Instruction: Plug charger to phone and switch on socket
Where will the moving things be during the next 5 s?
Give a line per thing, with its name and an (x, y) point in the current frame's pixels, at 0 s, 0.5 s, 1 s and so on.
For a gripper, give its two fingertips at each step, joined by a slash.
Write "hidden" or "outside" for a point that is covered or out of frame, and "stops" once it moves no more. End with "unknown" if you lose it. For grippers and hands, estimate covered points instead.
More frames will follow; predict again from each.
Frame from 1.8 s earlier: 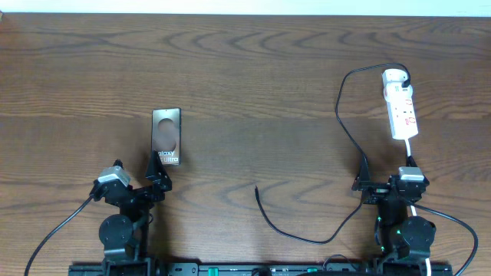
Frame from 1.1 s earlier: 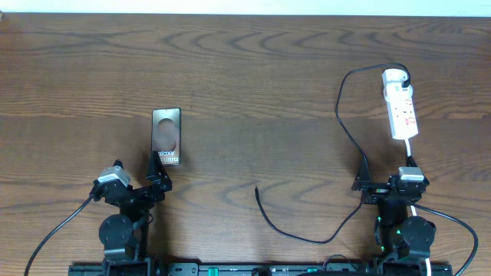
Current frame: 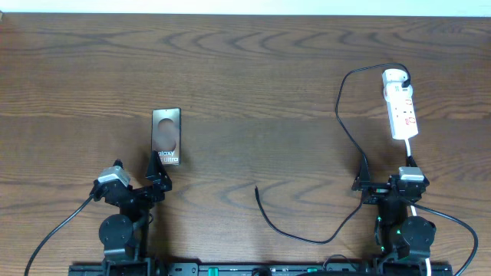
robot's left gripper: (120, 164)/(155, 156) (120, 164)/(155, 156) (120, 164)/(155, 156) (120, 164)/(155, 156) (120, 164)/(155, 156) (120, 164)/(155, 156) (121, 163)/(157, 156) (120, 154)/(159, 147) (118, 104)/(158, 94) (137, 113)/(160, 107) (129, 109)/(168, 103)

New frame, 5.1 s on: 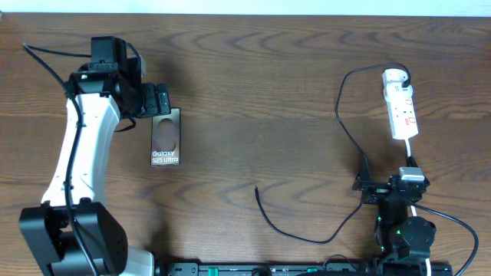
robot's left gripper: (129, 108)/(168, 104) (138, 126)/(174, 123) (141, 135)/(176, 131) (151, 131)/(186, 128) (148, 132)/(183, 130) (151, 136)/(185, 135) (153, 138)/(186, 137) (153, 139)/(186, 138) stops

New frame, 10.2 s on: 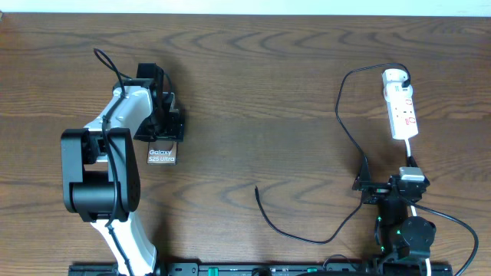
Galaxy S25 Ultra phone: (163, 135) (163, 135) (163, 135) (163, 135) (163, 135) (163, 134) (168, 132) (180, 128) (197, 122) (218, 117) (225, 114)
robot's left gripper: (152, 140)/(179, 142) (153, 140)/(179, 142) (153, 140)/(178, 142) (153, 140)/(178, 142) (153, 140)/(178, 142) (153, 140)/(178, 142) (155, 135)/(180, 137) (157, 128)/(183, 129) (191, 129)/(212, 120) (216, 127)/(226, 104) (227, 126)/(230, 95)

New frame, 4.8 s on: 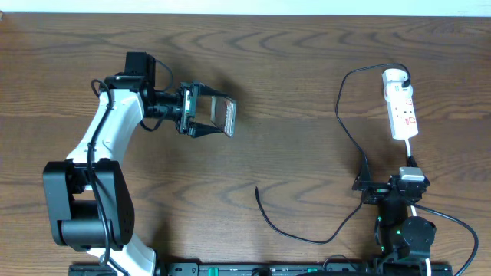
robot's left gripper: (225, 126)/(229, 97) (228, 125)/(230, 94) (228, 125)/(230, 94) (228, 125)/(230, 94) (228, 125)/(229, 94) (226, 127)/(228, 97) (224, 131)/(227, 101) (215, 134)/(218, 106) (220, 137)/(224, 109) stops
robot's right gripper: (365, 155)/(408, 158) (365, 155)/(408, 158) (365, 155)/(408, 158) (365, 155)/(408, 158) (354, 160)/(395, 157) (349, 132)/(389, 125) (286, 107)/(308, 101) (253, 114)/(267, 106) (233, 120)/(255, 115) (234, 111)/(257, 114) (215, 124)/(237, 126)

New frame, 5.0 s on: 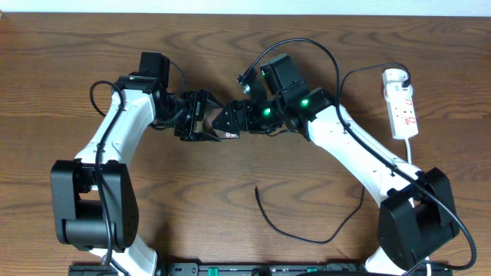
Galaxy S25 Ultra phone: (218, 123) (224, 125) (228, 127) (229, 128) (229, 136) (232, 142) (236, 138) (248, 125) (257, 98) (258, 68) (247, 52)
robot's left gripper: (220, 137)/(224, 109) (223, 138)/(227, 110) (233, 142)/(237, 114) (233, 141)/(236, 114) (232, 127)/(233, 124) (231, 125)/(231, 124) (225, 124)/(225, 117) (214, 131)/(216, 102) (211, 121)/(219, 86) (211, 87)/(221, 58) (209, 64)/(218, 38)
robot's right gripper: (215, 124)/(236, 126) (217, 123)/(235, 123) (218, 123)/(236, 123) (222, 123)/(234, 122) (232, 126)/(232, 126) (233, 125)/(233, 125) (237, 121)/(238, 121) (250, 111)/(251, 111) (266, 81)/(266, 81) (271, 56)/(272, 56) (261, 41)/(261, 41)

